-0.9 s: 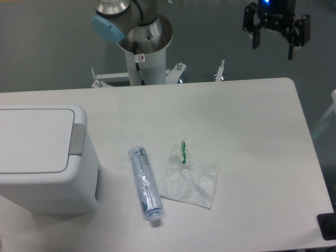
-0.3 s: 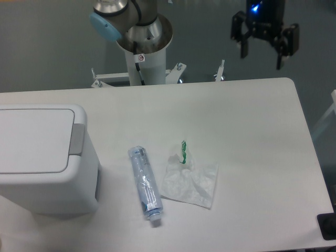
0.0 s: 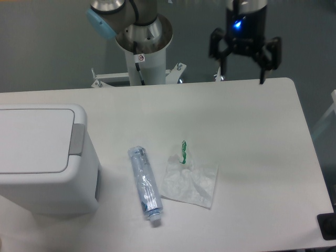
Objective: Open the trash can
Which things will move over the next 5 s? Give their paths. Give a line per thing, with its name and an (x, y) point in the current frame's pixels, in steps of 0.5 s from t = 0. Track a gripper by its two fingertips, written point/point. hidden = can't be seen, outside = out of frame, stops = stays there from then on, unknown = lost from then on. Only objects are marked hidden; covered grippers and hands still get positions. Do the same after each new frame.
gripper: (260, 82)/(223, 75) (212, 105)/(173, 102) (162, 127)/(120, 124) (132, 135)/(90, 131) (125, 141)/(84, 137) (125, 144)/(85, 139) (125, 144)/(85, 140) (122, 146)/(82, 141) stops

